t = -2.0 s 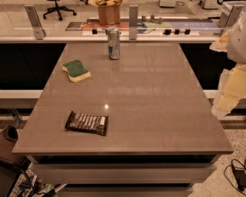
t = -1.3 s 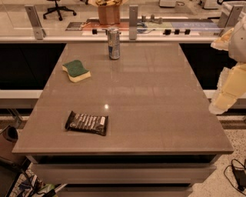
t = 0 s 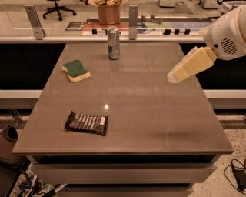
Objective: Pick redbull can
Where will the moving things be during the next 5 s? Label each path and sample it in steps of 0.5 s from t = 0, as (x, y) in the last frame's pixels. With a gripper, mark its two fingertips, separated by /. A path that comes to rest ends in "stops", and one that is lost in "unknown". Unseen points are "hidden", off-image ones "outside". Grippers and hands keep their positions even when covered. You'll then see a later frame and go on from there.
robot gripper: (170, 79)/(171, 75) (153, 67)/(155, 63) (142, 63)/(144, 58) (133, 63)/(136, 58) (125, 63)/(128, 57) (115, 60)/(120, 52) (106, 56)/(112, 47) (103, 50)/(109, 41) (100, 48)/(106, 39) (100, 47)/(106, 37) (98, 47)/(105, 35)

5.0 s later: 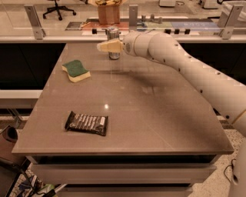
silver and blue Red Bull can: (114, 43) (114, 43) (113, 43) (112, 43) (111, 43) (110, 44) stops
robot gripper: (98, 47)/(105, 35) (98, 45)/(106, 33) (101, 40)/(108, 34) (103, 39)/(107, 35) (102, 39)/(106, 35) (101, 39)/(105, 35) (100, 39)/(105, 35) (91, 47)/(103, 33) stops

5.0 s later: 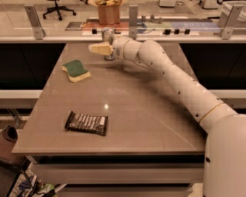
silver and blue Red Bull can: (109, 44) (106, 45) (104, 45) (105, 45) (108, 43) (119, 39) (129, 34) (137, 28) (140, 27) (139, 30) (137, 31)
robot gripper: (90, 48)/(103, 37) (93, 44)/(99, 39) (94, 43)/(98, 40) (95, 43)/(99, 39) (98, 43)/(103, 38) (109, 38)/(113, 34) (118, 33)/(123, 28) (126, 27)/(131, 23) (129, 26)/(134, 22) (127, 30)/(132, 25) (126, 31)/(131, 25)

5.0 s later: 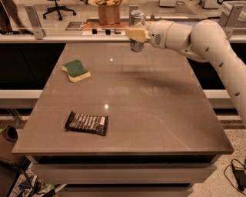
silver and blue Red Bull can: (137, 31) (137, 28) (138, 24) (139, 23) (139, 22) (137, 20) (137, 20) (138, 18) (139, 15) (141, 12) (140, 12)
robot gripper: (126, 31)/(131, 25) (125, 29)/(131, 22) (127, 28)/(133, 17) (127, 27)/(134, 15) (127, 25)/(134, 14) (124, 25)/(132, 12) (124, 26)/(131, 12) (126, 25)/(132, 9) (129, 23)/(133, 4) (131, 21)/(133, 3) (131, 21)/(131, 3)

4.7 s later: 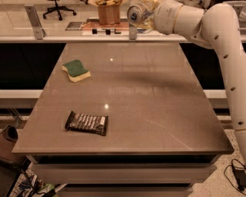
silver and blue Red Bull can: (141, 12) (139, 12) (139, 14) (140, 16) (141, 18) (142, 19) (142, 20) (143, 21) (144, 23) (144, 25) (143, 27)
robot gripper: (132, 21)/(133, 3) (131, 21)/(130, 3) (131, 22)/(130, 5) (133, 23)/(130, 7) (134, 24)/(130, 10) (134, 25)/(130, 13) (134, 25)/(130, 16) (134, 26)/(130, 20) (134, 26)/(130, 24) (135, 27)/(130, 27) (134, 27)/(130, 29)

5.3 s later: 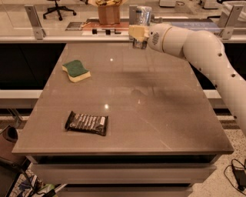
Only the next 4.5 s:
silver and blue Red Bull can: (142, 27) (141, 28) (142, 28) (145, 30) (141, 35) (135, 40) (129, 46) (125, 49) (123, 53) (122, 55)
robot gripper: (134, 28)/(130, 30) (133, 28)/(129, 31) (135, 28)/(130, 33) (138, 31)/(133, 35) (135, 36)/(130, 40) (129, 42)/(124, 46) (123, 47)/(119, 52) (120, 50)/(116, 55) (118, 54)/(114, 58) (117, 57)/(113, 61)

